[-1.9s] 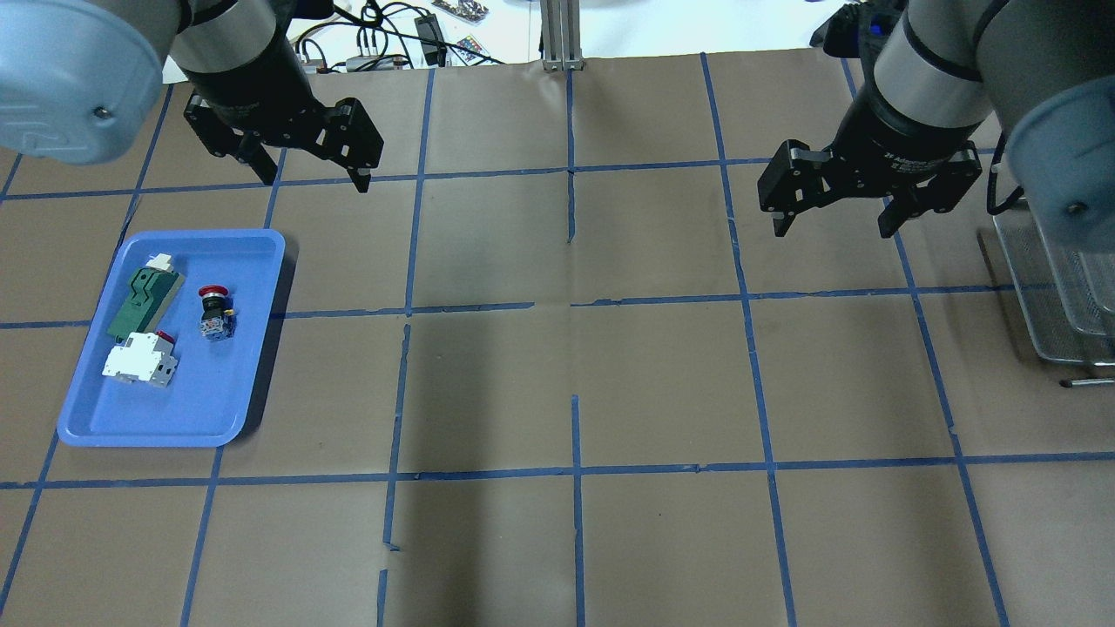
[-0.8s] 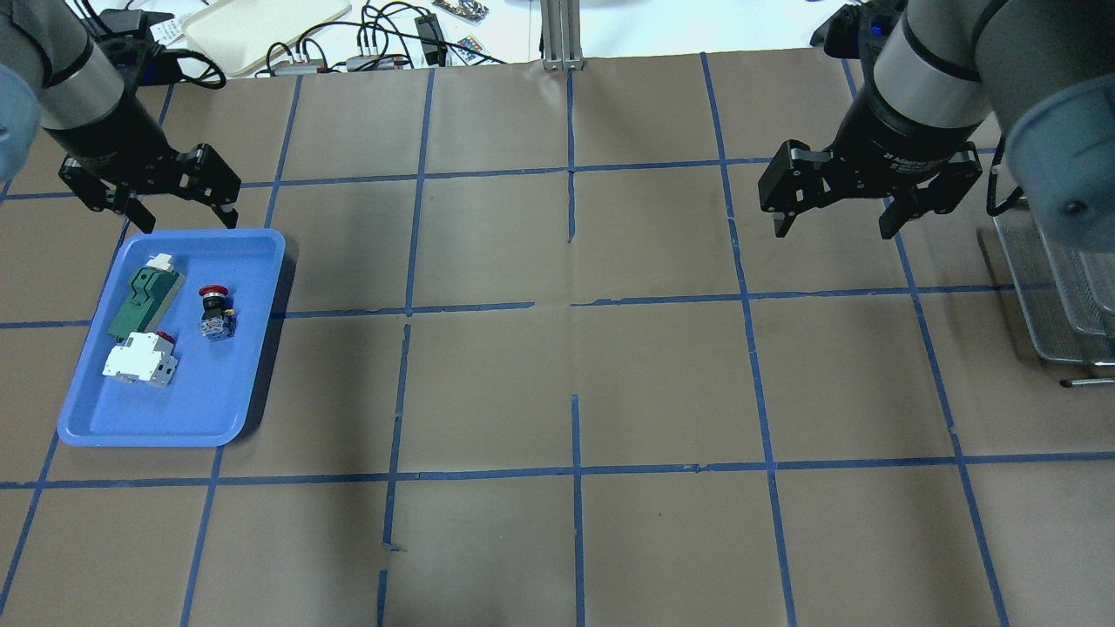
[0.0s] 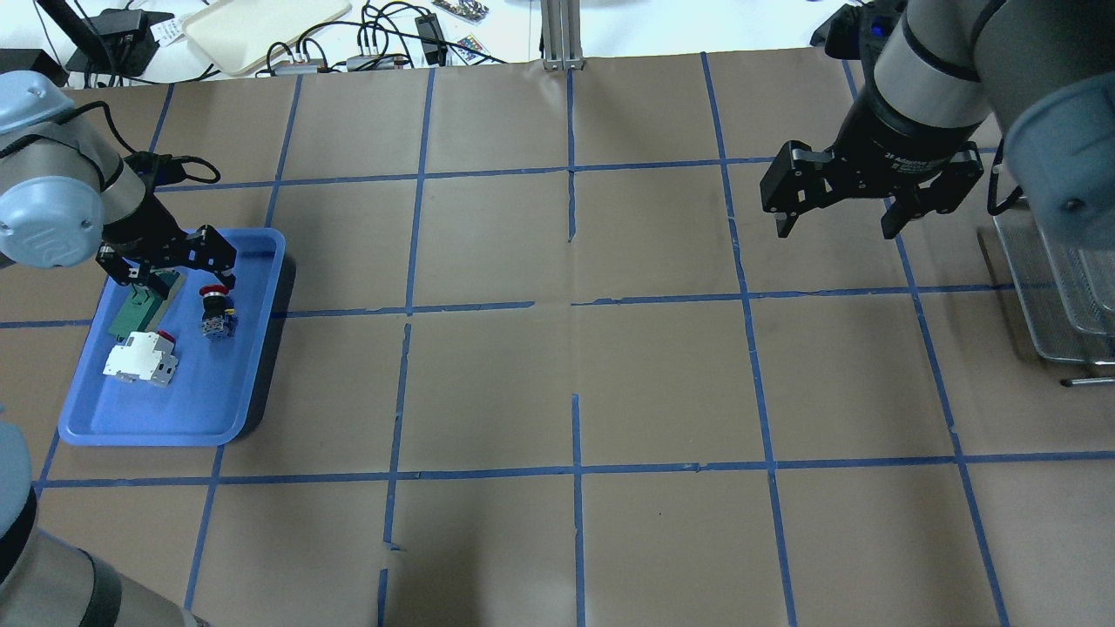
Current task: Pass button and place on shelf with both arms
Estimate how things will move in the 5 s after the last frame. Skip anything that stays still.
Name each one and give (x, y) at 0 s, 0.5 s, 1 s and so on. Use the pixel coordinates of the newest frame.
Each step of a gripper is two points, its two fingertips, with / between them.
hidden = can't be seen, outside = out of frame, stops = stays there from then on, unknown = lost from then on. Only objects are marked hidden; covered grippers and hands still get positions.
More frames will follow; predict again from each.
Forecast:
red-capped push button: (214, 310) (214, 310) (212, 298) (209, 284) (263, 222) (344, 185) (463, 179) (581, 177) (663, 160) (682, 150) (685, 148)
robot's left gripper: (169, 296)/(230, 286) (190, 328)/(248, 318) (205, 328)/(238, 323) (201, 302)/(226, 302) (242, 234)/(263, 243) (321, 193)/(332, 212) (449, 178)/(454, 203) (559, 176)/(561, 207) (639, 165)/(641, 200) (655, 155)/(658, 190) (656, 154)/(659, 189)
robot's right gripper: (786, 229)/(884, 231) (788, 230)/(885, 231) (788, 230)/(885, 231) (788, 231)/(885, 233) (780, 217)/(874, 245) (729, 179)/(793, 248) (747, 134)/(783, 222) (752, 112)/(771, 196) (742, 67)/(754, 151) (736, 78)/(748, 162) (718, 90)/(731, 175)

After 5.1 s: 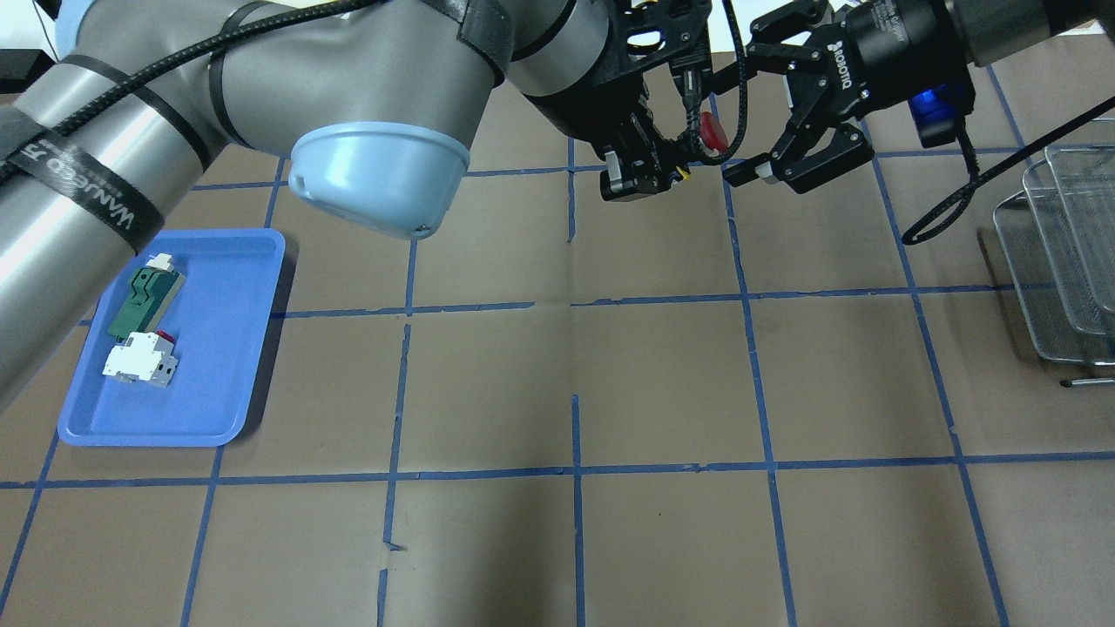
red-capped push button: (685, 148) (685, 148) (685, 148) (685, 148) (685, 148) (688, 148) (695, 148) (788, 155) (915, 178) hidden hidden
robot's left gripper: (656, 154)/(659, 189) (656, 153)/(659, 189) (656, 154)/(659, 189) (655, 154)/(658, 189) (656, 154)/(659, 189) (654, 137)/(658, 188) (622, 100)/(632, 183) (489, 129)/(511, 195) (362, 147)/(405, 192) (279, 143)/(343, 174) (247, 153)/(330, 159)
robot's right gripper: (711, 93)/(725, 177) (700, 96)/(714, 179) (698, 99)/(712, 180) (679, 122)/(689, 177) (676, 135)/(682, 167) (679, 133)/(685, 165) (688, 131)/(694, 163) (773, 138)/(786, 171) (958, 173)/(989, 194) outside outside

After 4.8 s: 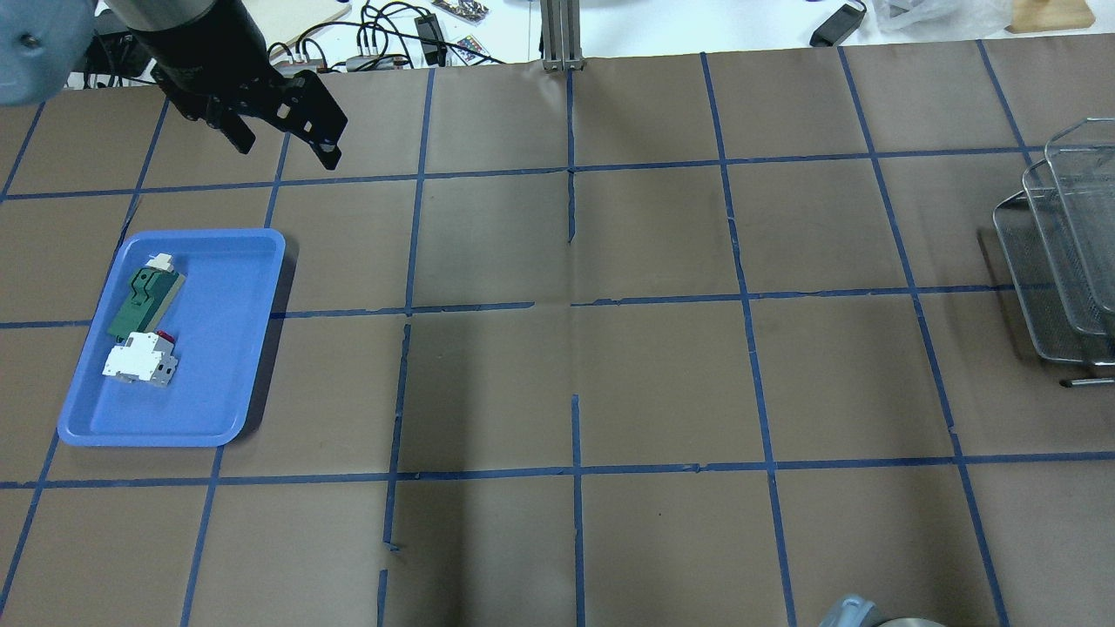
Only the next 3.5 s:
robot's right gripper: outside outside outside outside (1109, 194)/outside (934, 206)/(1033, 235) (790, 253)/(888, 265) (797, 279)/(897, 285)

